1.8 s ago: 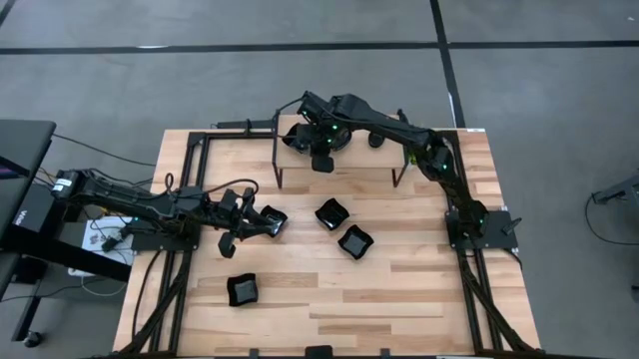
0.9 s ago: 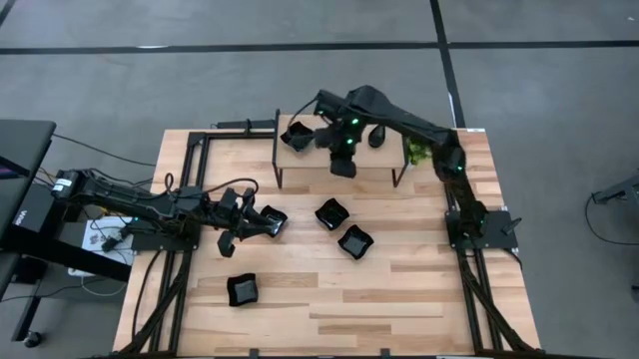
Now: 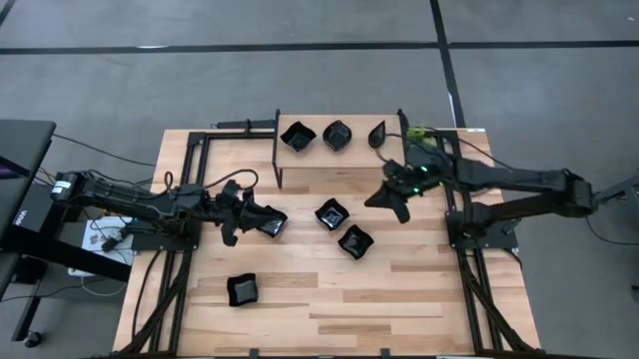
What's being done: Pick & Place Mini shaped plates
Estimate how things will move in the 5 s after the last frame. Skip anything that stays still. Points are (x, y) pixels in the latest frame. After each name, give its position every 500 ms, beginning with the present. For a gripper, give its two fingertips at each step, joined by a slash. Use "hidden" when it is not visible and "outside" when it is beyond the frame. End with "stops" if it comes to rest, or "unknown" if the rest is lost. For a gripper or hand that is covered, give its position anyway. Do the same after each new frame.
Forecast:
robot's left gripper: (275, 215)/(273, 220) (274, 220)/(274, 222) (277, 200)/(277, 201) (260, 209)/(264, 210) (259, 213)/(263, 215) (259, 213)/(263, 215) (260, 210)/(264, 212) (261, 211)/(265, 213) (265, 212)/(268, 213) (266, 212)/(267, 213) (274, 213)/(274, 213)
robot's right gripper: (364, 203)/(364, 203) (388, 192)/(388, 192) (394, 191)/(394, 191) (406, 183)/(406, 183) stops

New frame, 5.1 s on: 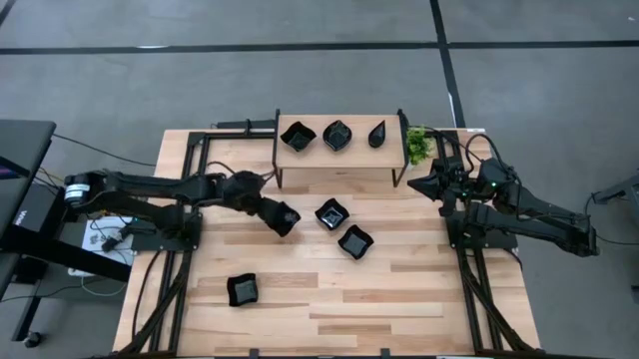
black wavy square dish: (283, 219) (295, 172) (296, 142) (298, 120) (299, 125) (300, 130) (299, 132) stops
robot's left gripper: (277, 210)/(277, 210) (289, 162)/(289, 162) (293, 121)/(293, 121) (293, 112)/(293, 112) (293, 117)/(293, 117) (292, 120)/(292, 120) (292, 122)/(293, 122) (291, 122)/(293, 122) (288, 128)/(292, 131) (264, 198)/(269, 201) (244, 247)/(248, 251)

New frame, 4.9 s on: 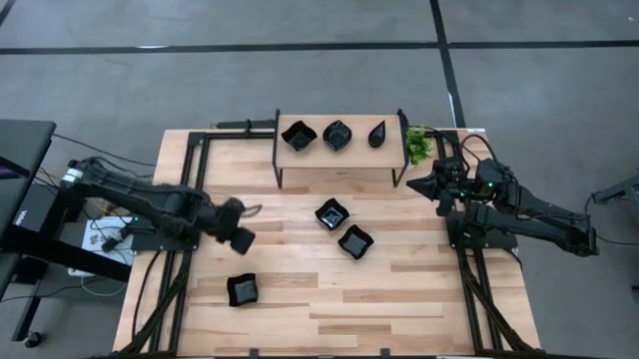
black wavy square dish: (243, 289) (243, 289) (243, 289) (243, 289) (243, 289) (243, 288) (243, 289) (251, 273) (269, 234) (288, 194) (299, 163)
robot's left gripper: (246, 239)/(251, 242) (239, 267)/(241, 274) (241, 270)/(243, 277) (241, 271)/(242, 277) (238, 270)/(240, 277) (240, 271)/(241, 276) (242, 275)/(242, 275) (244, 275)/(244, 275) (253, 263)/(253, 263) (275, 204)/(275, 204) (300, 144)/(300, 144)

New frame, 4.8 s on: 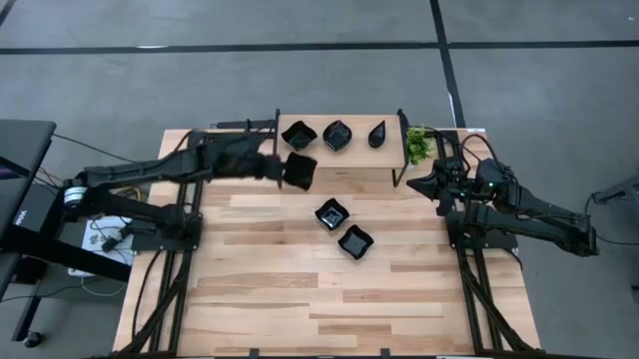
black wavy square dish: (299, 171) (299, 153) (299, 135) (299, 127) (299, 129) stops
robot's left gripper: (288, 165)/(288, 165) (298, 120)/(298, 120) (291, 115)/(291, 115) (289, 114)/(289, 114) (290, 121)/(290, 121) (289, 120)/(289, 120) (290, 121)/(292, 123) (290, 128)/(294, 131) (285, 194)/(288, 198) (311, 202)/(313, 206) (333, 210)/(335, 213)

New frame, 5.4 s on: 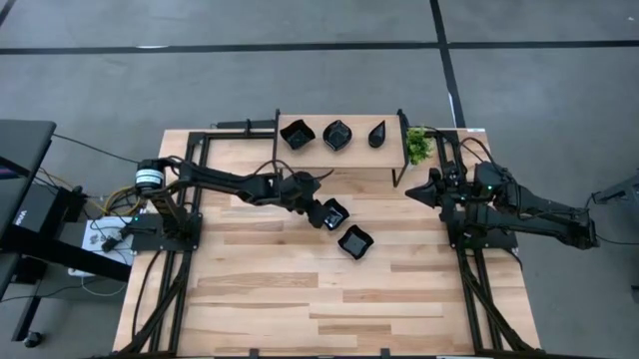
black wavy square dish: (332, 213) (332, 213) (332, 213) (332, 213) (332, 213) (332, 213) (332, 213) (332, 213) (318, 186) (300, 153) (291, 131)
robot's left gripper: (325, 209)/(326, 210) (323, 205)/(326, 208) (321, 204)/(327, 209) (322, 206)/(328, 210) (321, 208)/(326, 212) (320, 206)/(326, 210) (320, 207)/(324, 209) (322, 208)/(322, 209) (320, 207)/(320, 207) (303, 179)/(303, 179) (279, 129)/(279, 129)

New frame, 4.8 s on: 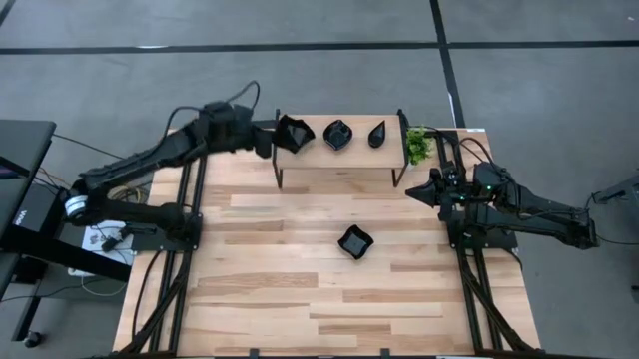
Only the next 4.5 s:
robot's left gripper: (279, 135)/(279, 135) (287, 130)/(287, 130) (282, 119)/(282, 119) (287, 123)/(287, 123) (286, 125)/(286, 125) (288, 128)/(288, 128) (288, 128)/(289, 129) (284, 122)/(287, 124) (301, 148)/(303, 154) (322, 198)/(323, 205)

